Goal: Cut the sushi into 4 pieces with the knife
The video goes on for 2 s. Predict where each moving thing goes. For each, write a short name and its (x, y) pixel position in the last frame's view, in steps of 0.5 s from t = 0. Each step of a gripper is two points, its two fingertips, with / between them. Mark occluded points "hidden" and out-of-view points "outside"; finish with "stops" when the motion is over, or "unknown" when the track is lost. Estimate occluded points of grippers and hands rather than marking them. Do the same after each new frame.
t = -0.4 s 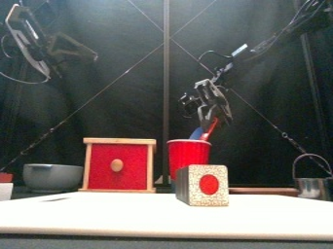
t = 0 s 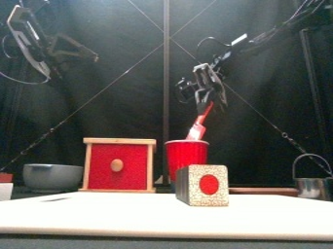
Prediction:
red plastic knife: (194, 134) (195, 93) (182, 77) (171, 84) (170, 81)
robot's left gripper: (88, 56)/(88, 56) (91, 50)/(91, 50) (93, 58)/(90, 45) (113, 76)/(109, 57) (131, 89)/(129, 74)
robot's right gripper: (200, 99)/(200, 100) (210, 64)/(210, 66) (213, 58)/(213, 59) (208, 64)/(208, 65) (209, 62)/(209, 63)

